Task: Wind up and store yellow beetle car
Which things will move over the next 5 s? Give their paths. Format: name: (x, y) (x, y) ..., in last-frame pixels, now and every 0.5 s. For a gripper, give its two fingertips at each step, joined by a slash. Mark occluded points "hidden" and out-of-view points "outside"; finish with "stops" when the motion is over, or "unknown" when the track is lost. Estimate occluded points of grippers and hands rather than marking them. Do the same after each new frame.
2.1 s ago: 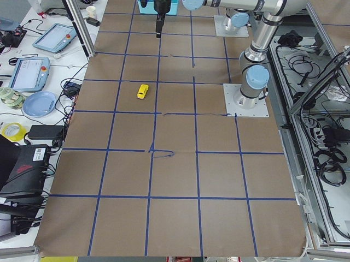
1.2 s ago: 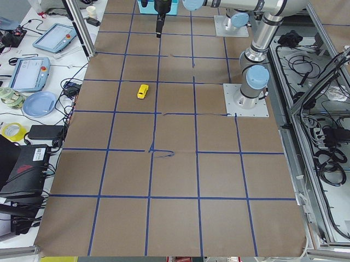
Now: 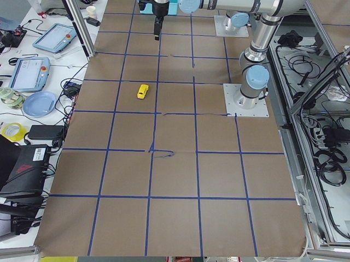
robot's left gripper: (157, 40)/(160, 30) (157, 41)/(160, 31) (154, 43)/(158, 34) (150, 59)/(162, 53) (145, 73)/(158, 73) (139, 80)/(150, 83) (136, 85)/(147, 88) (138, 88)/(149, 91) (139, 89)/(149, 91) stops

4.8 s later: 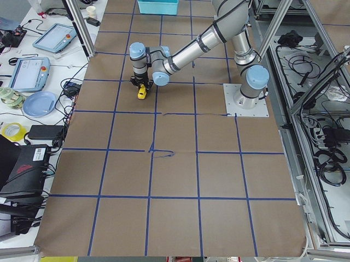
yellow beetle toy car: (142, 92) (142, 98) (142, 104) (142, 110) (142, 115) (143, 108) (146, 76) (150, 44) (150, 34) (150, 27) (150, 21)
robot's left gripper: (141, 90)/(147, 91) (140, 94)/(147, 95) (140, 101)/(146, 102) (139, 109)/(146, 109) (139, 114)/(146, 114) (139, 116)/(147, 116) (134, 112)/(149, 113) (133, 89)/(147, 85) (141, 61)/(150, 51) (153, 36)/(158, 25) (161, 38)/(164, 27)
robot's right gripper: outside outside outside outside outside outside outside outside outside (164, 1)/outside (153, 6)/outside

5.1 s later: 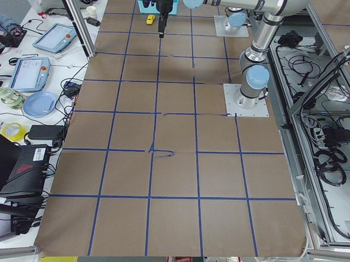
robot's right gripper: (152, 7)/outside (151, 11)/(142, 6) (152, 16)/(143, 12) (155, 20)/(146, 16) (156, 22)/(149, 19) (154, 21)/(150, 19) (149, 8)/(144, 6) outside outside outside (163, 3)/(157, 2)

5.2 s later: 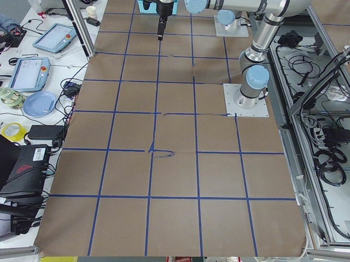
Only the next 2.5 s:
robot's right gripper: (164, 1)/(155, 0) outside outside outside outside outside

